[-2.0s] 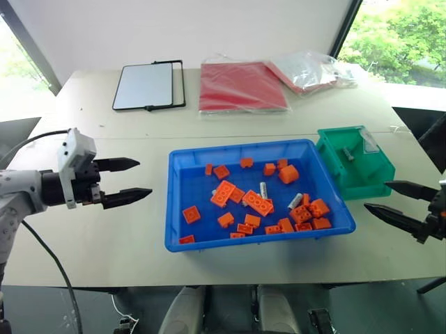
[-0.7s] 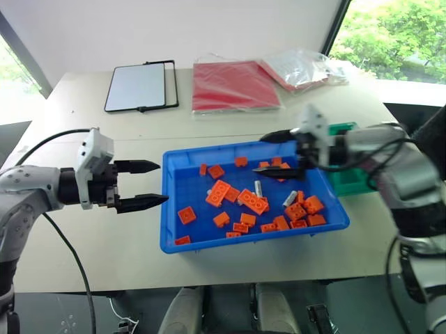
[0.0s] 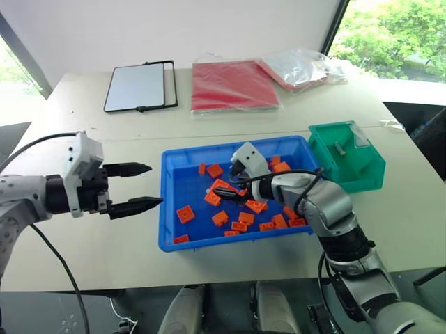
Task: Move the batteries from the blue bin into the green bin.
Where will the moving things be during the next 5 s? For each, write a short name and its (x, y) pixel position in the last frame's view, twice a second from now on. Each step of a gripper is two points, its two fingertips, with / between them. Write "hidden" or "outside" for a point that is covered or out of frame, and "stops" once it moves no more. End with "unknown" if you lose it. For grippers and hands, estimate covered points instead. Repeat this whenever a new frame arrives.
grey battery: (213, 194) (210, 195) (208, 196) (205, 196) (208, 197) (206, 199) (209, 197) (207, 194) (207, 187) (228, 152) (332, 159)
grey battery: (244, 198) (241, 198) hidden hidden (235, 198) (236, 198) (236, 198) hidden hidden (239, 196) (238, 196)
long orange brick: (217, 193) (214, 192) (210, 193) (208, 193) (200, 186) (168, 189) (173, 196) stops
long orange brick: (252, 201) (248, 200) (245, 200) (244, 200) (242, 200) (242, 200) (244, 200) (243, 202) (244, 205) (246, 209) (245, 209)
square orange brick: (261, 204) (257, 202) (254, 202) (252, 202) (249, 202) hidden (252, 202) hidden hidden (254, 203) (254, 203)
left gripper: (152, 168)/(164, 200) (153, 161)/(165, 191) (151, 167)/(164, 198) (147, 166)/(162, 196) (151, 160)/(165, 190) (151, 159)/(166, 189) (157, 159)/(170, 188) (163, 160)/(172, 188) (164, 162)/(173, 192) (165, 163)/(174, 193) (177, 161)/(188, 190)
right gripper: (229, 171)/(212, 190) (228, 155)/(226, 187) (201, 185)/(222, 212) (193, 184)/(212, 209) (192, 186)/(196, 194) (151, 175)/(157, 195) (195, 163)/(185, 186) (218, 182)/(205, 199) (214, 181)/(206, 192) (232, 152)/(229, 159) (335, 144)/(328, 150)

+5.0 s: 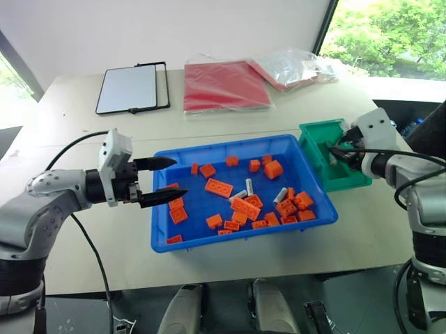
grey battery: (332, 159) (343, 168) hidden hidden hidden hidden hidden (341, 168) (339, 168) stops
grey battery: (238, 196) (241, 196) (240, 197) (238, 198) (236, 200) (236, 200) (236, 200) (236, 198) (340, 127) (324, 157) hidden
grey battery: (249, 187) (252, 187) (254, 186) (255, 185) (257, 184) hidden hidden hidden (247, 188) (240, 188) (240, 188)
square orange brick: (254, 203) (256, 203) (256, 203) (256, 203) (255, 203) (255, 203) (265, 207) stops
left gripper: (177, 161)/(188, 190) (176, 159)/(188, 187) (177, 160)/(189, 188) (177, 160)/(190, 189) (177, 161)/(190, 190) (178, 158)/(192, 188) (178, 156)/(191, 186) (178, 154)/(192, 184) (180, 154)/(194, 184) (187, 150)/(198, 180) (185, 152)/(197, 182)
right gripper: (335, 144)/(328, 150) (269, 161)/(254, 179) (258, 168)/(246, 186) (249, 168)/(244, 190) (239, 168)/(243, 193) (238, 163)/(241, 187) (239, 182)/(249, 203) (236, 194)/(238, 201) (341, 125)/(337, 131) (311, 110)/(288, 127) (245, 172)/(229, 193)

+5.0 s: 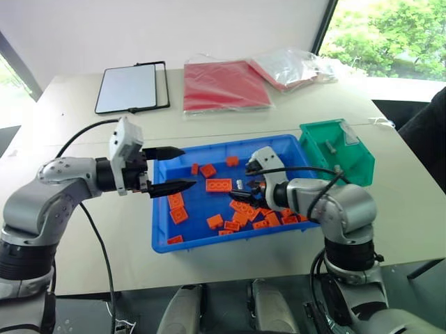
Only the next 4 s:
grey battery: (240, 188) (239, 188) (317, 166) hidden hidden hidden (337, 159) stops
grey battery: hidden hidden (280, 196) (280, 196) (291, 183) (309, 162) (328, 141) hidden hidden
left gripper: (185, 152)/(197, 182) (184, 151)/(197, 180) (190, 147)/(202, 176) (193, 144)/(203, 174) (190, 144)/(202, 174) (186, 144)/(198, 174) (181, 145)/(195, 174) (194, 139)/(206, 167) (164, 148)/(174, 176)
right gripper: (245, 172)/(229, 193) (242, 178)/(236, 189) (326, 133)/(310, 150) (297, 153)/(293, 178) (287, 151)/(286, 172) (295, 135)/(293, 148) (304, 119)/(301, 125) (350, 106)/(327, 123) (386, 192)/(369, 212)

